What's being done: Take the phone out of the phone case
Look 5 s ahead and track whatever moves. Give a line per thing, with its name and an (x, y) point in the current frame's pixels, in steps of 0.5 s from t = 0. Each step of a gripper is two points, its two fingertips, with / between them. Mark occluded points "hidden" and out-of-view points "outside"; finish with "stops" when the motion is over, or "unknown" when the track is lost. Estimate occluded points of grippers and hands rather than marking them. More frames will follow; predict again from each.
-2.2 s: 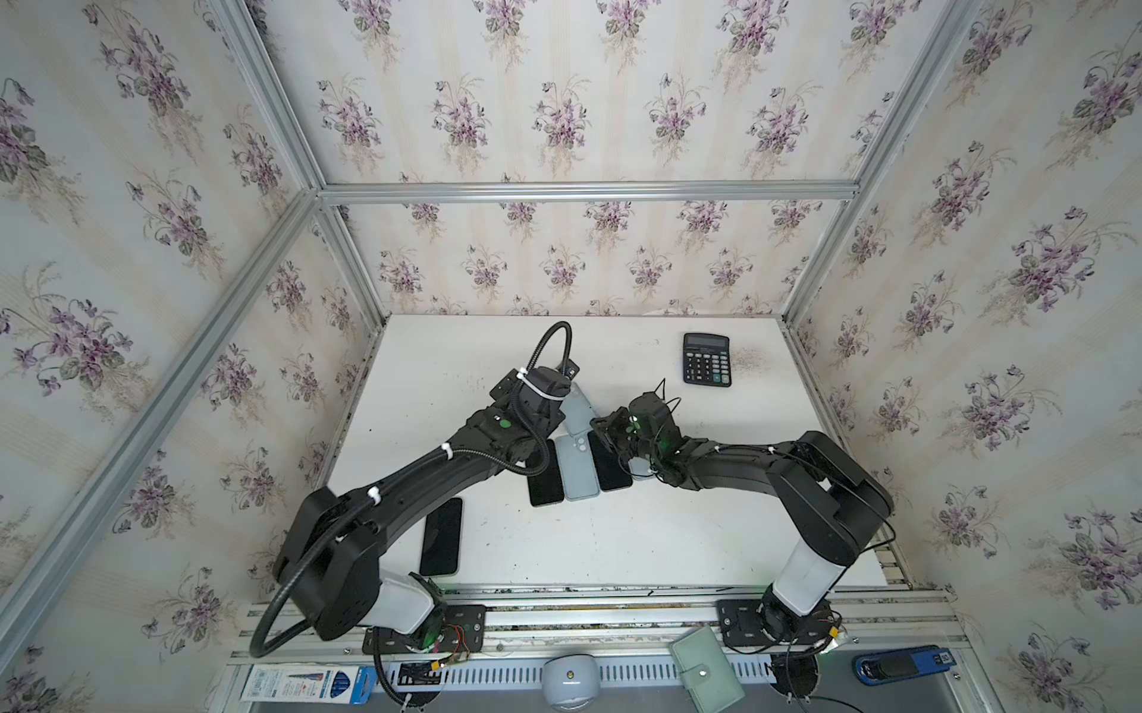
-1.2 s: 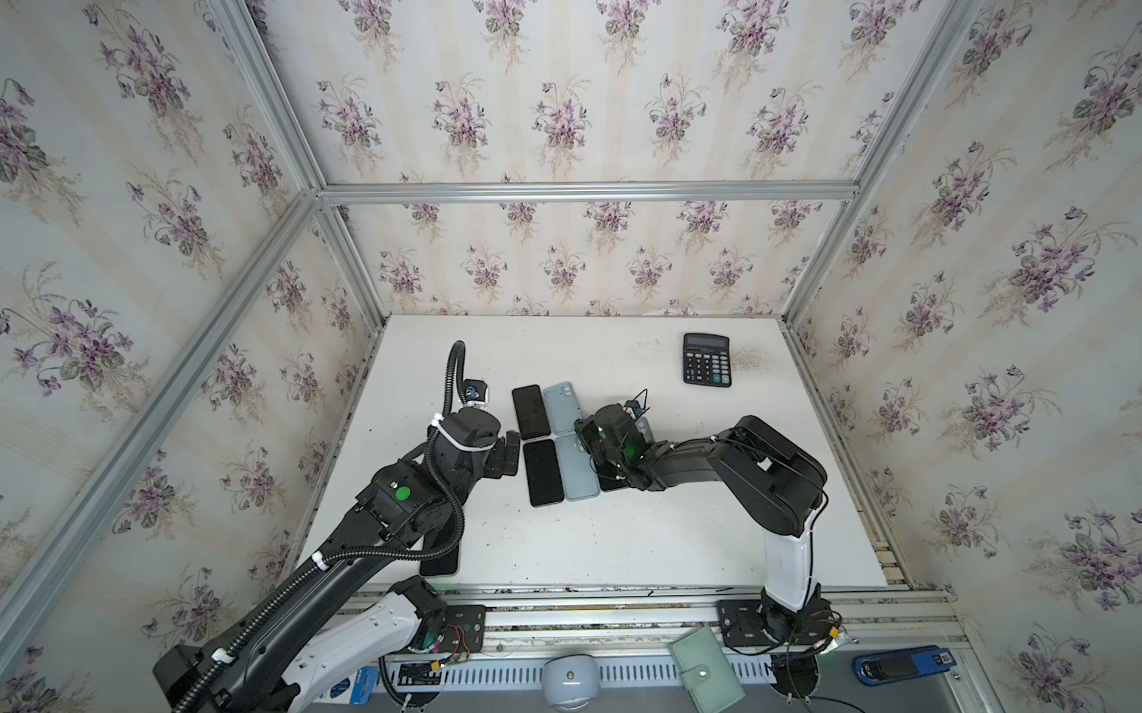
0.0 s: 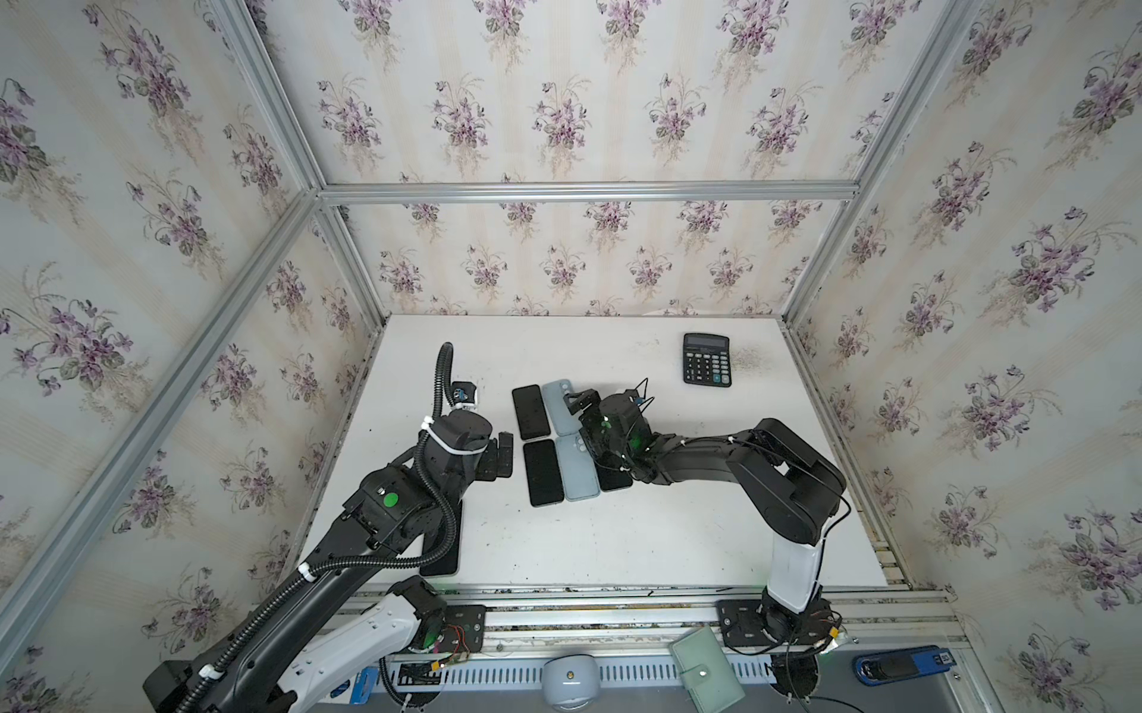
black smartphone: (441, 537) (441, 537) (441, 537) (441, 537) (441, 537) (441, 537) (444, 537) (450, 537) (463, 534) (476, 531) (476, 531)
pale blue phone case: (441, 537) (441, 537) (441, 537) (441, 537) (441, 537) (441, 537) (444, 537) (450, 537) (463, 534) (476, 531) (476, 531)
robot's left gripper: (453, 433)/(506, 436) (422, 494)/(472, 477) (427, 522)/(476, 507) (427, 531)/(474, 513) (430, 541)/(476, 523) (454, 522)/(496, 497) (420, 532)/(462, 502) (431, 544)/(469, 509) (450, 536)/(484, 499) (458, 531)/(499, 502) (454, 539)/(500, 522)
robot's right gripper: (566, 396)/(581, 427) (575, 400)/(599, 424) (596, 408)/(622, 432) (603, 405)/(626, 430) (607, 400)/(627, 428) (604, 402)/(624, 430) (606, 403)/(625, 432) (603, 399)/(621, 428) stops

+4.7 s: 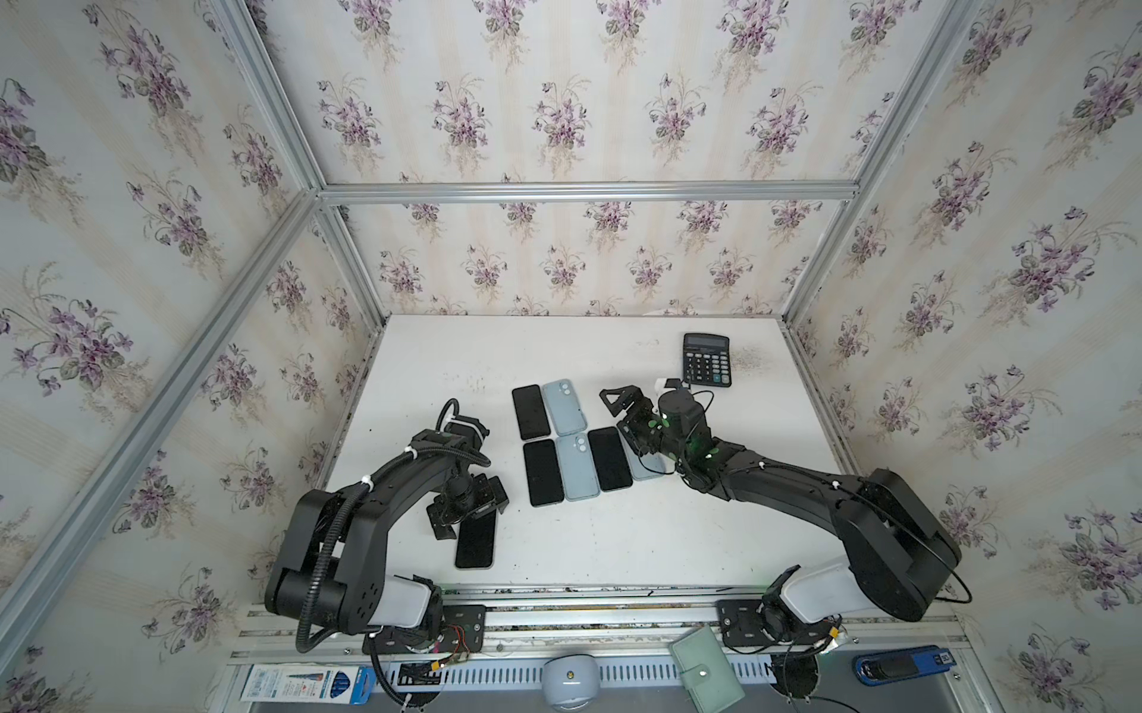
black smartphone: (476, 531) (476, 531) (478, 526) (485, 510) (499, 485) (507, 469) (510, 458) (605, 394) (642, 371) (614, 399) (609, 413)
pale blue phone case: (476, 531) (476, 531) (478, 526) (485, 510) (499, 485) (507, 469) (510, 458) (605, 394) (642, 371) (614, 399) (609, 413)
robot's left gripper: (457, 536)/(500, 513) (456, 537)/(501, 522) (463, 533)/(499, 521) (466, 507)/(500, 492) (482, 475)/(514, 458) (491, 465)/(522, 448) (492, 459)/(523, 442) (484, 356)/(525, 342) (548, 318)/(577, 350) (562, 352)/(583, 390) (583, 391)/(592, 414)
robot's right gripper: (602, 393)/(619, 422) (604, 393)/(620, 422) (604, 395)/(619, 424) (566, 420)/(587, 439) (531, 492)/(549, 486) (518, 488)/(529, 482) (520, 480)/(522, 478) (601, 421)/(604, 420) (651, 397)/(653, 393) (628, 423)/(629, 418) (624, 439)/(624, 434)

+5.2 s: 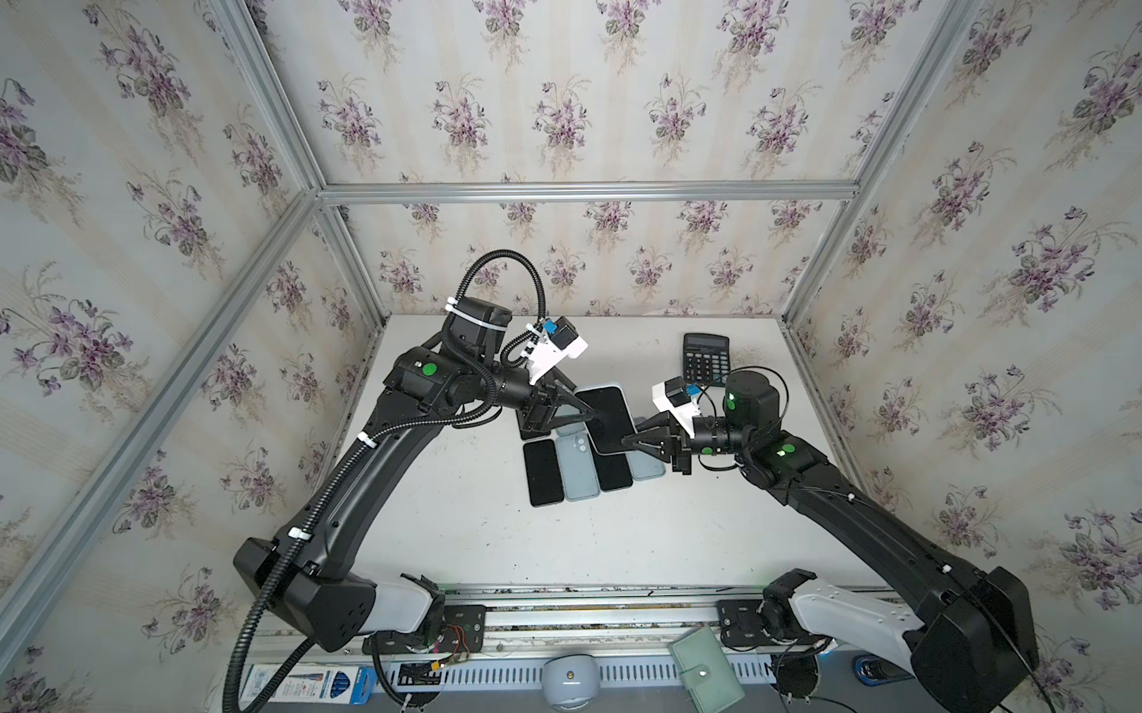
black smartphone: (607, 419) (608, 426) (560, 337) (555, 306) (550, 305) (550, 308) (550, 308) (555, 306) (564, 303) (568, 330) (572, 394)
pale blue phone case: (607, 419) (608, 426) (560, 337) (555, 307) (550, 307) (550, 308) (550, 310) (555, 307) (564, 305) (568, 332) (572, 394)
robot's left gripper: (587, 399)/(593, 414) (592, 407)/(593, 410) (537, 328)/(539, 328) (526, 308)/(526, 304) (521, 315)/(521, 311) (522, 316)/(521, 312) (521, 315)/(520, 311) (528, 312)/(527, 308) (533, 311)/(532, 306) (541, 311)/(543, 310) (547, 377)/(549, 381)
robot's right gripper: (623, 441)/(624, 436) (624, 446)/(624, 441) (638, 386)/(652, 374) (600, 369)/(609, 368) (596, 336)/(601, 338) (591, 325)/(592, 326) (588, 329)/(587, 330) (595, 333)/(594, 329) (614, 339)/(615, 325) (639, 375)/(649, 346) (629, 416)/(632, 390)

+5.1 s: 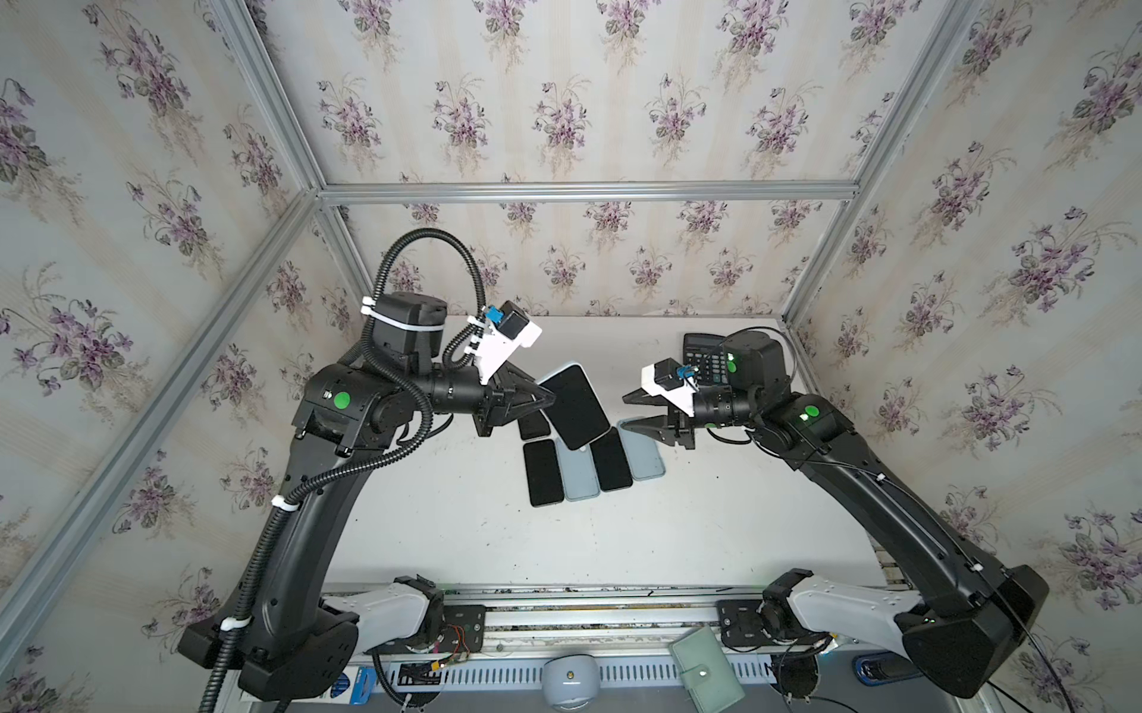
black smartphone: (573, 406) (566, 421) (571, 424) (572, 426) (576, 430) (584, 432) (592, 424) (596, 394) (594, 351) (594, 343) (595, 341)
pale blue phone case: (573, 406) (566, 421) (571, 424) (572, 426) (576, 430) (584, 432) (592, 424) (596, 394) (594, 351) (594, 343) (595, 341)
robot's left gripper: (551, 392)/(553, 396) (548, 407)/(550, 411) (551, 410)/(553, 414) (552, 411)/(554, 415) (555, 412)/(557, 417) (577, 402)/(578, 405) (592, 392)/(593, 395) (576, 352)/(576, 351) (567, 316)/(566, 314) stops
robot's right gripper: (623, 425)/(624, 400) (610, 460)/(606, 441) (605, 457)/(602, 439) (602, 458)/(599, 443) (603, 461)/(601, 453) (602, 473)/(600, 465) (598, 460)/(597, 457) (615, 443)/(624, 416) (632, 412)/(647, 392) (626, 387)/(633, 373) (627, 385)/(634, 370)

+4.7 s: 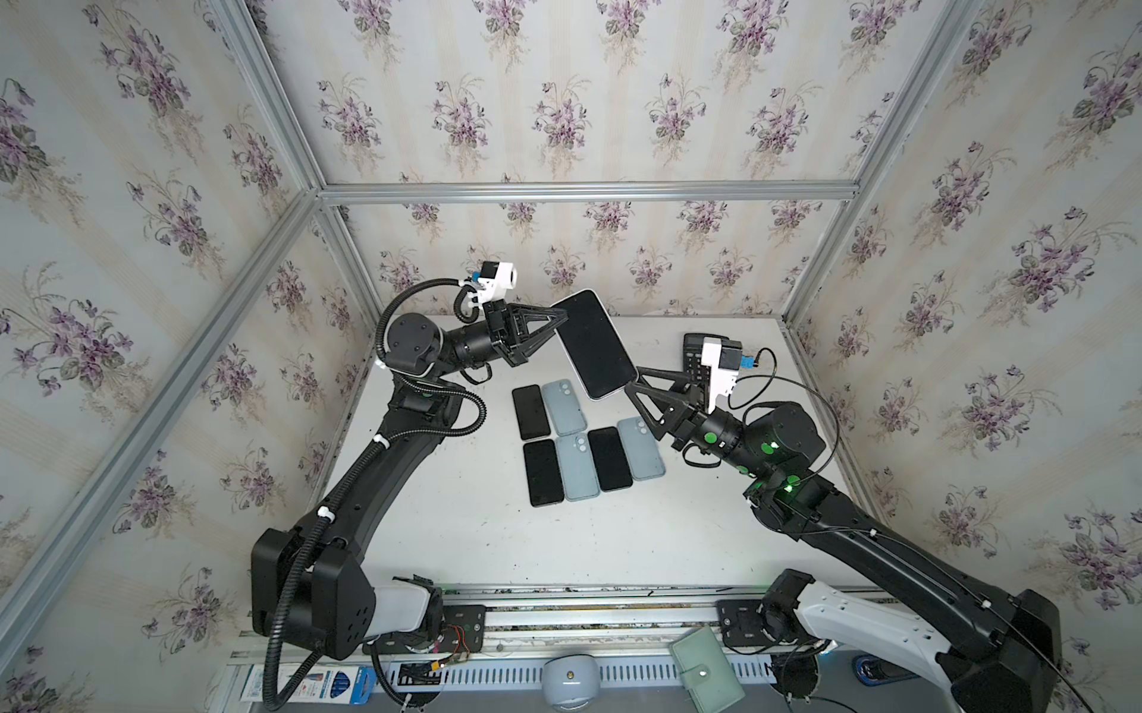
black smartphone: (594, 344) (596, 340) (597, 336) (600, 338) (607, 359) (611, 375) (613, 388) (617, 418) (629, 437) (636, 444) (636, 445)
pale blue phone case: (594, 344) (596, 340) (597, 336) (600, 338) (607, 359) (611, 375) (613, 388) (617, 418) (629, 437) (636, 444) (636, 445)
robot's left gripper: (567, 318)/(566, 315) (567, 315)/(566, 313) (569, 313)/(568, 310) (570, 319)/(568, 317) (576, 324)/(575, 322) (585, 346)/(584, 344) (591, 361)/(591, 359) (604, 389)/(604, 381) (593, 396)/(606, 380) (600, 415)/(628, 422) (626, 448)/(656, 473)
robot's right gripper: (628, 386)/(634, 371) (626, 384)/(632, 370) (621, 383)/(628, 368) (629, 377)/(633, 368) (628, 380)/(630, 374) (633, 381)/(634, 377) (632, 407)/(632, 407) (636, 434)/(637, 434) (646, 449)/(648, 449) stops

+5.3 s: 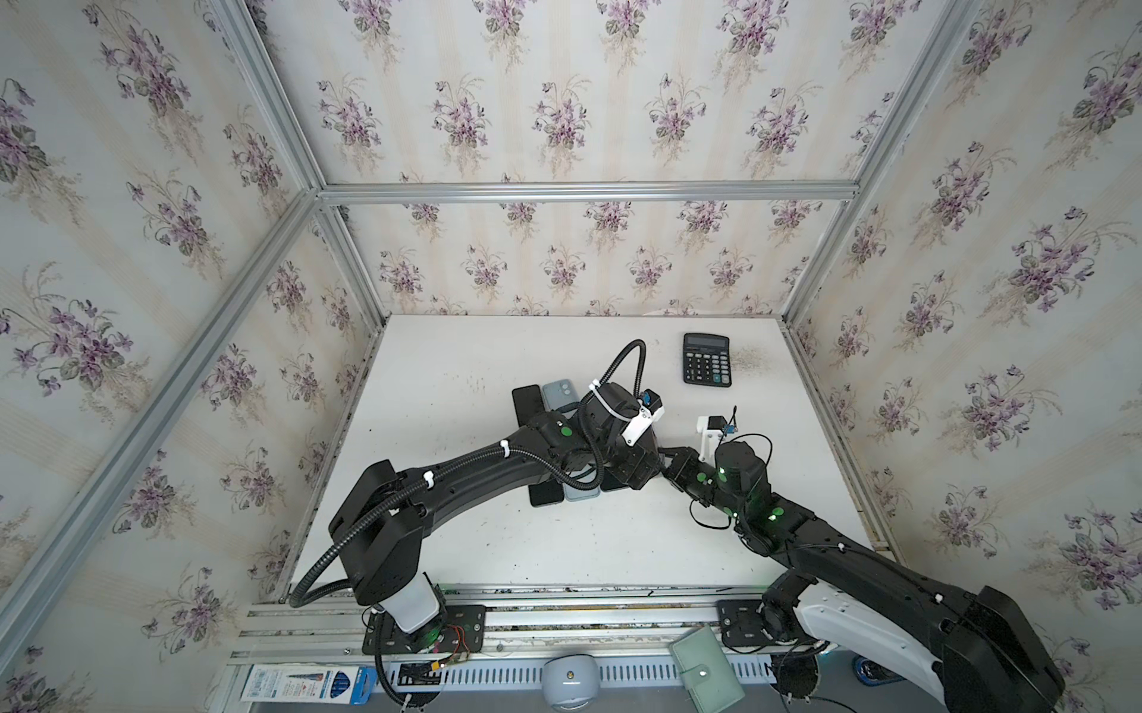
black smartphone: (637, 446) (636, 446) (635, 444) (632, 438) (639, 425) (654, 409) (641, 402) (617, 401) (594, 399) stops
pale blue phone case: (637, 446) (636, 446) (635, 444) (633, 438) (642, 425) (659, 409) (659, 401) (656, 398) stops
robot's left gripper: (630, 445)/(659, 470) (631, 444)/(652, 463) (636, 443)/(646, 452) (631, 435)/(635, 438) (613, 417)/(617, 420) (610, 407)/(613, 410) (616, 408)/(618, 411) (608, 403)/(609, 406) (598, 403)/(600, 408) (596, 406)/(601, 418) (582, 381)/(605, 412)
robot's right gripper: (651, 452)/(653, 453) (652, 451)/(653, 452) (649, 446)/(650, 448) (645, 439)/(647, 441) (662, 438)/(663, 440) (681, 408)/(682, 410) (672, 396)/(674, 398) (668, 397)/(670, 399) stops

